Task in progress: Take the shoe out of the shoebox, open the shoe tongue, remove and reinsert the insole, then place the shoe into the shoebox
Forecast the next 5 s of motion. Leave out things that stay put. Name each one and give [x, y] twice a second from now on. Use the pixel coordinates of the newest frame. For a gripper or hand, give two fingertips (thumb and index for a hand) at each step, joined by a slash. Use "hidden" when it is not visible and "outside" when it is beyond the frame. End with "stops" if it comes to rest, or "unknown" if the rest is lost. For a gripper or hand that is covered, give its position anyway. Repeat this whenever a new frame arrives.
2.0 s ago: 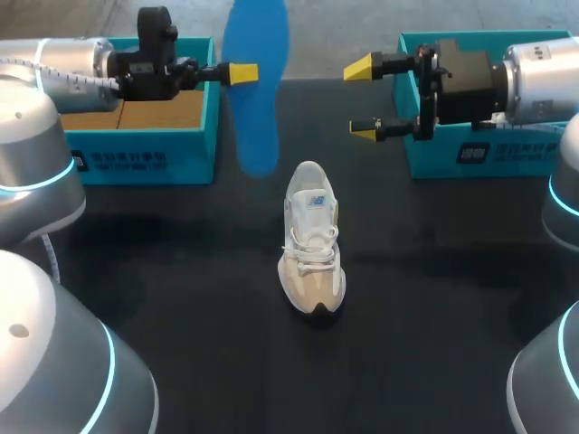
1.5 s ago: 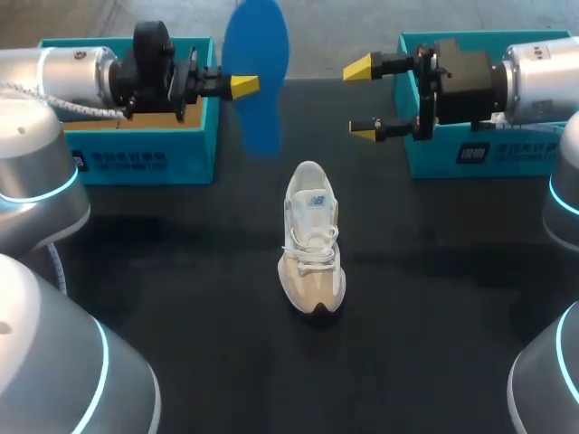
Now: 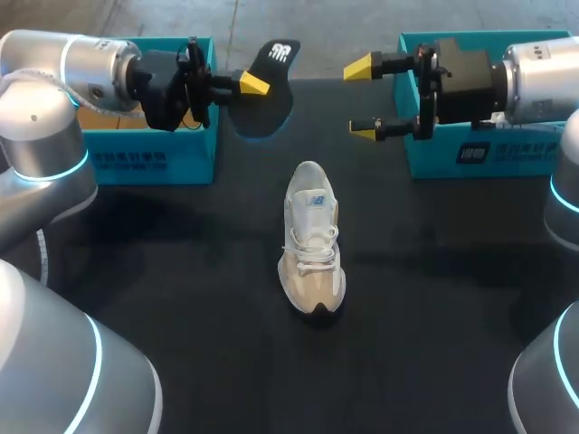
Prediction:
black and blue insole: [264, 91] [269, 94] [288, 95] [311, 95] [311, 95] [311, 95] [311, 95] [310, 95] [311, 98] [315, 84] [312, 69]
robot's left gripper: [267, 92]/[267, 95] [270, 97]/[271, 99] [285, 98]/[285, 100] [313, 95]/[313, 97] [318, 93]/[318, 95] [314, 93]/[315, 96] [313, 93]/[313, 96] [312, 93]/[312, 96] [306, 82]/[306, 104] [271, 80]/[270, 115] [253, 84]/[252, 112]
robot's right gripper: [343, 78]/[349, 124] [344, 78]/[349, 124] [323, 81]/[330, 127] [300, 80]/[309, 125] [302, 94]/[306, 118] [307, 96]/[310, 116] [308, 101]/[310, 114] [308, 108]/[308, 110] [309, 107]/[309, 109] [316, 103]/[316, 104] [309, 87]/[310, 88]

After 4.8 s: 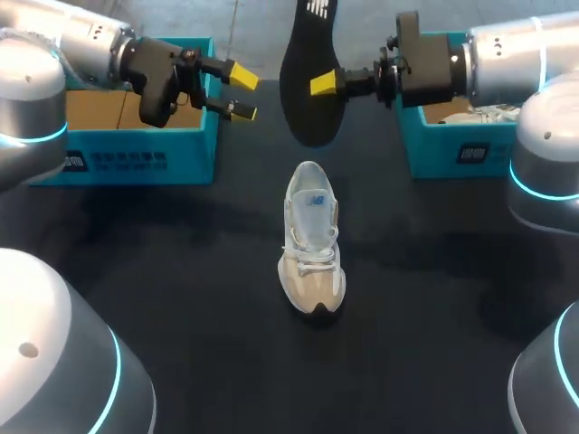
black and blue insole: [313, 71] [310, 68] [310, 68] [315, 65] [321, 60] [319, 62] [315, 70] [313, 74] [312, 89] [311, 103] [310, 122]
hand on the left: outside outside outside outside outside outside outside outside outside [256, 21]/[251, 33] [231, 35]/[227, 47]
hand on the right: outside outside outside outside outside outside outside outside [409, 2]/[420, 7] [340, 21]/[344, 29] [275, 50]/[283, 66]
robot's left gripper: [256, 85]/[254, 114] [253, 84]/[252, 112] [254, 84]/[253, 112] [256, 84]/[253, 114] [258, 89]/[248, 128] [269, 107]/[255, 146] [276, 119]/[258, 156] [281, 126]/[259, 161] [287, 132]/[264, 168] [283, 140]/[260, 176] [281, 142]/[259, 179]
robot's right gripper: [312, 90]/[312, 91] [309, 87]/[309, 88] [309, 87]/[309, 88] [312, 85]/[312, 86] [321, 80]/[322, 80] [321, 88]/[321, 87] [316, 94]/[316, 94] [315, 99]/[316, 98] [315, 119]/[315, 118] [313, 135]/[313, 134] [311, 151]/[311, 151]

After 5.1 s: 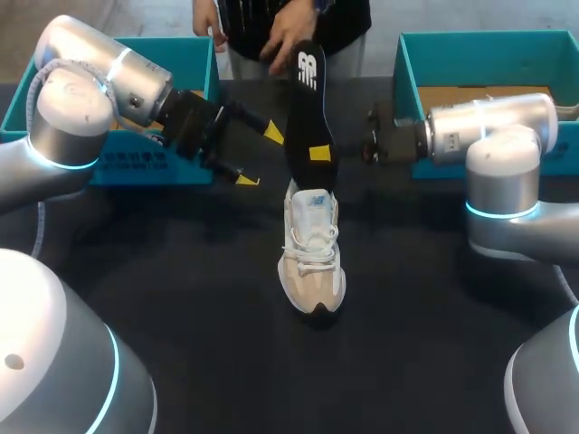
black and blue insole: [310, 126] [308, 132] [307, 140] [307, 148] [307, 153] [307, 157] [307, 160] [307, 158] [306, 158] [306, 160] [307, 165]
white and beige sneaker: [312, 241] [312, 241] [312, 241] [312, 241] [312, 241] [312, 241] [311, 244] [312, 244] [311, 245] [311, 251] [311, 258]
hand on the left: [225, 39]/[221, 51] [222, 50]/[219, 63] [229, 47]/[226, 60] [238, 38]/[234, 50] [217, 31]/[211, 44] [194, 31]/[187, 42] [192, 28]/[189, 37] [196, 25]/[198, 35] [197, 25]/[198, 36] [198, 23]/[199, 34] [200, 21]/[201, 33]
hand on the right: [262, 56]/[271, 74] [292, 56]/[300, 78] [309, 79]/[319, 100] [319, 112]/[327, 132] [313, 145]/[332, 161] [300, 162]/[331, 172] [294, 170]/[325, 178] stops
robot's left gripper: [281, 143]/[258, 179] [285, 143]/[263, 180] [287, 143]/[265, 180] [287, 144]/[265, 181] [289, 143]/[266, 179] [287, 144]/[265, 180] [289, 147]/[267, 183] [289, 148]/[267, 184] [291, 150]/[268, 185] [292, 155]/[270, 190] [292, 160]/[270, 196]
robot's right gripper: [310, 154]/[310, 153] [308, 159]/[308, 158] [307, 166]/[307, 165] [307, 173]/[307, 173] [307, 176]/[307, 176] [307, 180]/[307, 180] [307, 182]/[308, 182] [308, 181]/[308, 181] [307, 182]/[308, 182] [308, 180]/[308, 180] [308, 187]/[308, 187]

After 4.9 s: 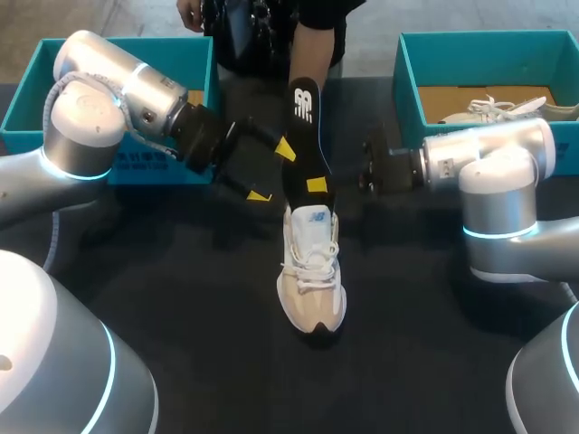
black and blue insole: [307, 164] [306, 169] [306, 174] [307, 178] [308, 183] [308, 185] [307, 185] [305, 184] [304, 189] [305, 199] [307, 201]
hand on the left: [199, 20]/[201, 32] [203, 24]/[200, 37] [207, 29]/[200, 42] [214, 47]/[206, 59] [217, 51]/[212, 65] stops
hand on the right: [295, 179]/[325, 185] [301, 151]/[324, 162] [307, 124]/[323, 139] [318, 80]/[319, 92] [316, 76]/[315, 89] [313, 75]/[312, 88] [314, 75]/[313, 88] [314, 75]/[313, 88] [314, 76]/[313, 89] [314, 77]/[313, 91] [315, 86]/[314, 99]
robot's right gripper: [308, 186]/[308, 186] [308, 190]/[308, 190] [308, 196]/[308, 196] [308, 200]/[309, 200] [308, 205]/[308, 205] [310, 207]/[310, 207] [307, 205]/[311, 200] [305, 190]/[309, 184] [305, 194]/[306, 193] [306, 205]/[307, 205] [305, 205]/[309, 200]

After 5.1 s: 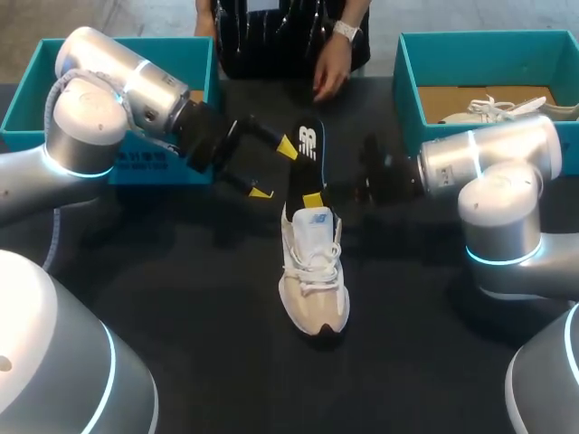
black and blue insole: [308, 201] [308, 200] [308, 205] [309, 210] [309, 214] [308, 218] [309, 227] [309, 227] [309, 233] [310, 239] [312, 239]
hand on the left: [214, 49]/[208, 62] [208, 33]/[200, 44] [209, 38]/[201, 50] [209, 44]/[202, 55] [210, 47]/[203, 59] stops
hand on the right: [315, 89]/[315, 100] [308, 137]/[322, 152] [313, 121]/[325, 136] [318, 105]/[327, 120] [321, 94]/[328, 110] [319, 89]/[327, 107] stops
robot's right gripper: [305, 202]/[309, 196] [303, 196]/[303, 195] [302, 209]/[302, 208] [299, 212]/[300, 209] [298, 197]/[301, 192] [295, 204]/[295, 204] [297, 212]/[298, 211] [299, 197]/[301, 194] [298, 204]/[298, 204] [298, 214]/[299, 214] [298, 198]/[299, 194]

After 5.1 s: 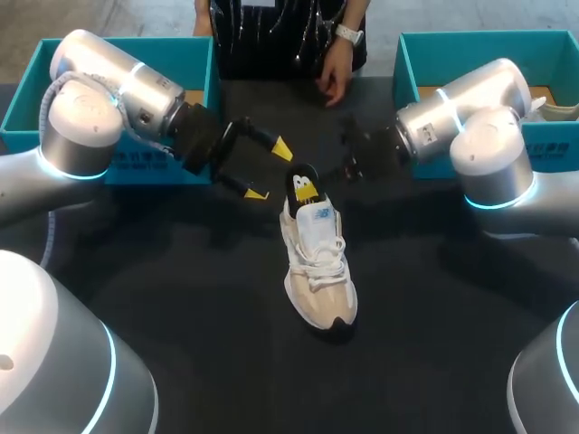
black and blue insole: [313, 239] [313, 244] [314, 247] [314, 249] [315, 252] stops
hand on the right: [320, 88]/[327, 106] [318, 88]/[327, 106] [318, 87]/[327, 105] [318, 87]/[327, 105] [318, 87]/[327, 105] [318, 86]/[327, 104] [319, 85]/[328, 103] [321, 86]/[338, 98] [321, 86]/[334, 94] [321, 87]/[331, 100] [321, 87]/[331, 105]
robot's left gripper: [289, 160]/[267, 194] [287, 160]/[265, 195] [288, 164]/[267, 198] [289, 164]/[267, 199] [288, 165]/[267, 200] [290, 167]/[268, 201] [291, 167]/[269, 202] [291, 166]/[269, 201] [282, 140]/[261, 174] [242, 109]/[221, 144] [205, 87]/[183, 122]
robot's right gripper: [297, 196]/[299, 192] [298, 202]/[298, 202] [298, 215]/[298, 214] [293, 207]/[295, 203] [293, 197]/[293, 195] [292, 208]/[292, 208] [291, 201]/[293, 197] [288, 189]/[289, 183] [288, 175]/[291, 170] [298, 168]/[298, 168] [302, 171]/[302, 171]

